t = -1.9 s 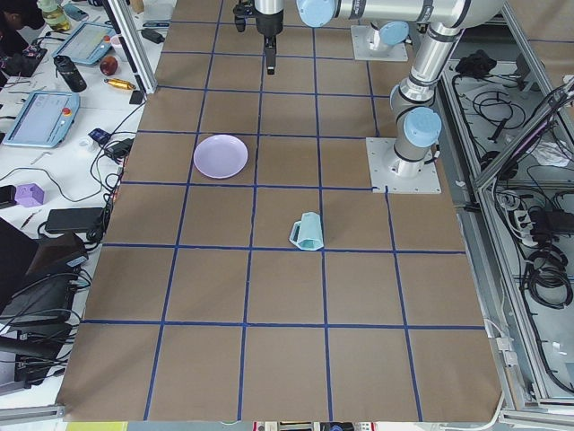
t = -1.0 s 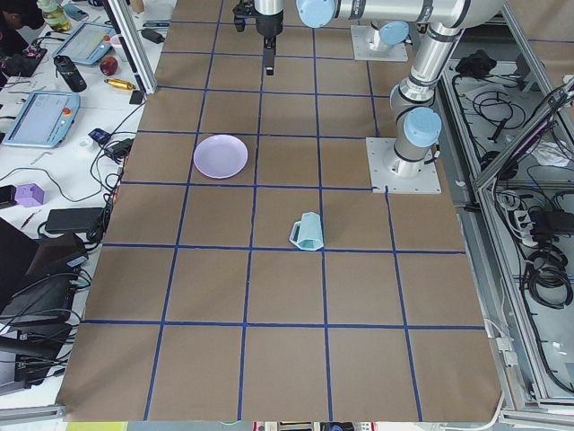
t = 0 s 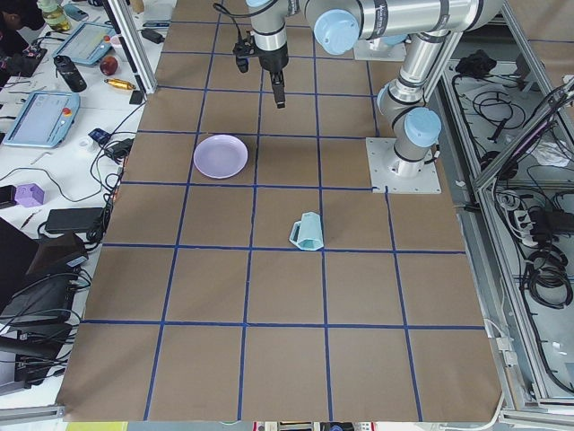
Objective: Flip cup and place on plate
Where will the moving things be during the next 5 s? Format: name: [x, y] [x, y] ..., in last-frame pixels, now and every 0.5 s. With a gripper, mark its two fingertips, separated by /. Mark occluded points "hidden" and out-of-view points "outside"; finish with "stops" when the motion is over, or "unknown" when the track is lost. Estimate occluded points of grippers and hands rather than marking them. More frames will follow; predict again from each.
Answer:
light teal faceted cup: [308, 232] [308, 232] [308, 232] [308, 232] hidden hidden [308, 232] [308, 232] [308, 232] [304, 228] [300, 223]
robot's left gripper: [280, 105]/[277, 84] [289, 135]/[285, 111] [301, 169]/[297, 142] [307, 200]/[304, 171] [309, 225]/[308, 196] [314, 241]/[313, 214] [317, 246]/[318, 220] [317, 244]/[319, 220] [314, 237]/[316, 220] [315, 227]/[315, 224] [313, 223]/[314, 221]

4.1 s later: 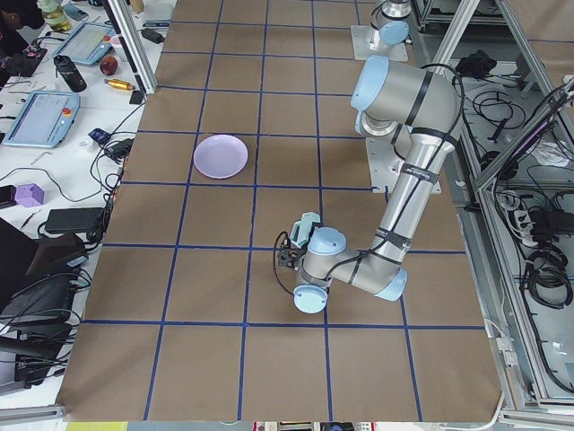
light teal faceted cup: [308, 232] [303, 227] [299, 222] [291, 211] [276, 183] [261, 155] [247, 136] [238, 124] [236, 125] [230, 131] [224, 137]
robot's left gripper: [314, 233]/[316, 222] [315, 226]/[315, 224] [312, 221]/[312, 219] [302, 209]/[302, 206] [286, 176]/[287, 173] [270, 145]/[270, 142] [255, 124]/[256, 121] [246, 111]/[247, 109] [243, 116]/[244, 114] [239, 120]/[240, 118] [235, 129]/[236, 128]

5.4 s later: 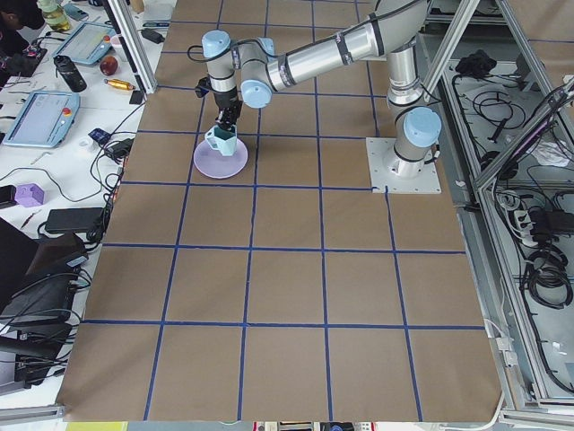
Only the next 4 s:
robot's left gripper: [233, 133]/[234, 132] [231, 138]/[232, 137] [224, 144]/[233, 134] [223, 135]/[237, 120] [240, 115]/[253, 100] [261, 92]/[269, 74] [279, 81]/[281, 61] [287, 82]/[285, 63] [274, 74]/[272, 55]

